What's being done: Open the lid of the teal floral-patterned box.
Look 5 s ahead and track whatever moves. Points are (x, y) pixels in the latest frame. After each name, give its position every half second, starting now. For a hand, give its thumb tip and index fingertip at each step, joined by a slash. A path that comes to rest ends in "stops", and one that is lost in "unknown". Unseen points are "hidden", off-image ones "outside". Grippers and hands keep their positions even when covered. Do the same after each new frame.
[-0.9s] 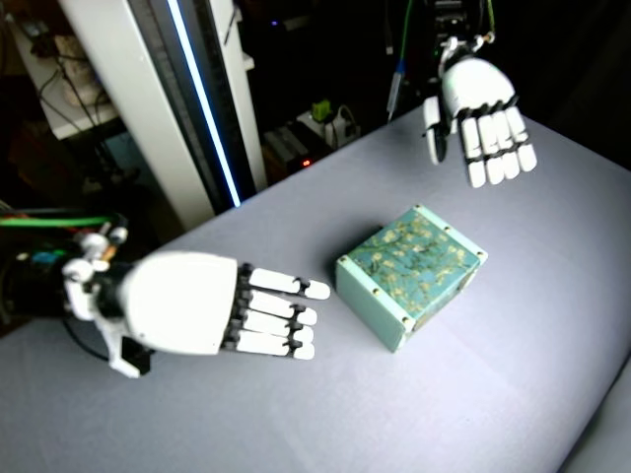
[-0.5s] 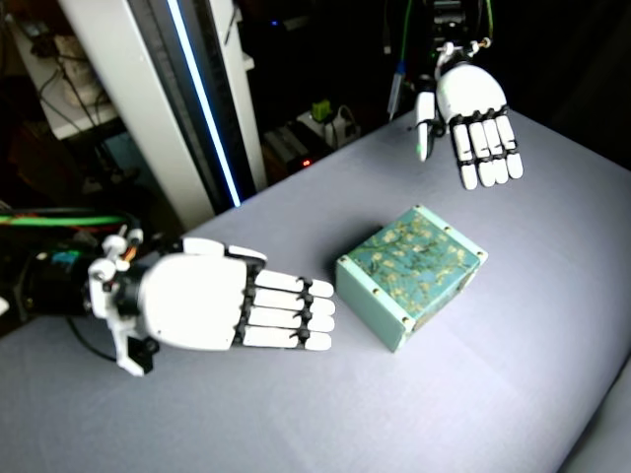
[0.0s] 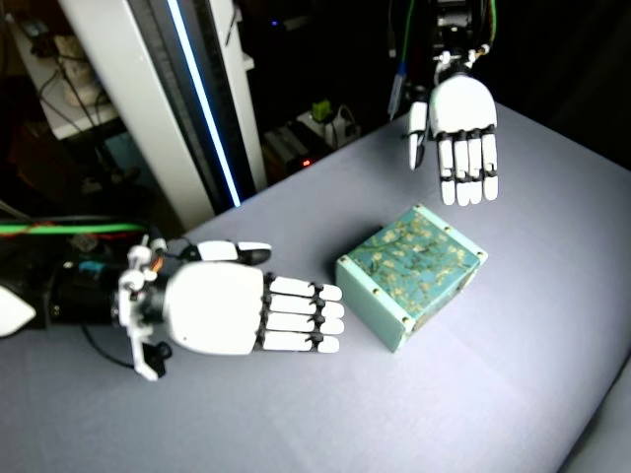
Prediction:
teal floral-patterned box: (410, 275) (410, 275) (410, 275) (410, 275) (414, 273) (414, 273) (414, 274) (415, 274) (418, 274) (421, 275) (429, 275)
left robot hand: (270, 251)/(341, 293) (278, 252)/(352, 291) (282, 263)/(352, 299) (287, 266)/(354, 296) (291, 252)/(364, 290) (289, 250)/(362, 287) (287, 247)/(360, 285) (285, 246)/(359, 283) (288, 247)/(360, 283) (290, 249)/(361, 284) (300, 249)/(372, 285)
right robot hand: (413, 169)/(449, 204) (407, 181)/(440, 221) (404, 189)/(441, 228) (405, 191)/(443, 230) (410, 188)/(449, 228) (410, 185)/(447, 225) (409, 182)/(446, 222) (409, 180)/(445, 220) (409, 181)/(448, 219) (408, 182)/(451, 219) (413, 178)/(464, 216)

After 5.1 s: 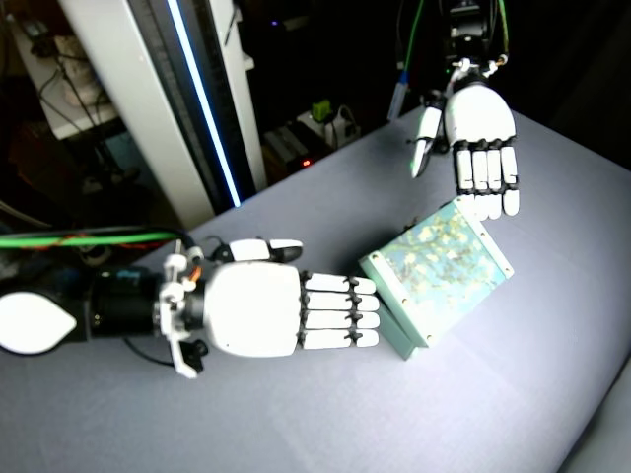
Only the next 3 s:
left robot hand: (302, 248)/(375, 286) (313, 236)/(391, 288) (329, 237)/(413, 296) (340, 245)/(424, 306) (351, 252)/(435, 316) (347, 245)/(435, 308) (340, 235)/(433, 296)
right robot hand: (414, 177)/(467, 215) (415, 175)/(490, 212) (440, 181)/(507, 210) (447, 189)/(522, 219) (454, 197)/(538, 229) (464, 178)/(559, 196) (475, 153)/(582, 152)

